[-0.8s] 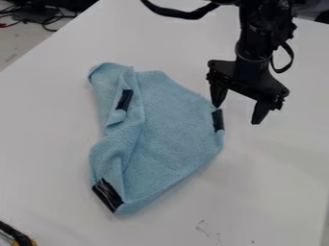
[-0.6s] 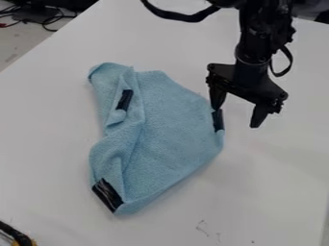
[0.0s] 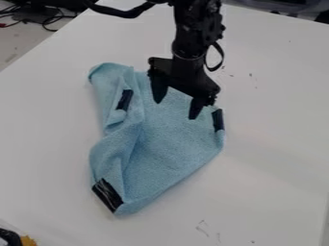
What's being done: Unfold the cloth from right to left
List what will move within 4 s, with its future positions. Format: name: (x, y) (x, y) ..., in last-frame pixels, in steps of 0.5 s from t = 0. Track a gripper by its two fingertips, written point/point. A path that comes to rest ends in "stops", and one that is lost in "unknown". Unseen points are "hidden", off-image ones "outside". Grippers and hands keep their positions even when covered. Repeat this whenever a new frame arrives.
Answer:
light blue cloth: (149, 136) (149, 136) (149, 136) (149, 136) (149, 136) (146, 137) (133, 139) (113, 144) (102, 148)
black robot gripper: (157, 103)/(192, 119) (127, 95)/(160, 109) (110, 92)/(138, 104) (113, 100)/(131, 107) (115, 107)/(123, 110) (96, 99)/(104, 102) (46, 119)/(54, 122) (17, 126)/(25, 130) (0, 131)/(7, 135)

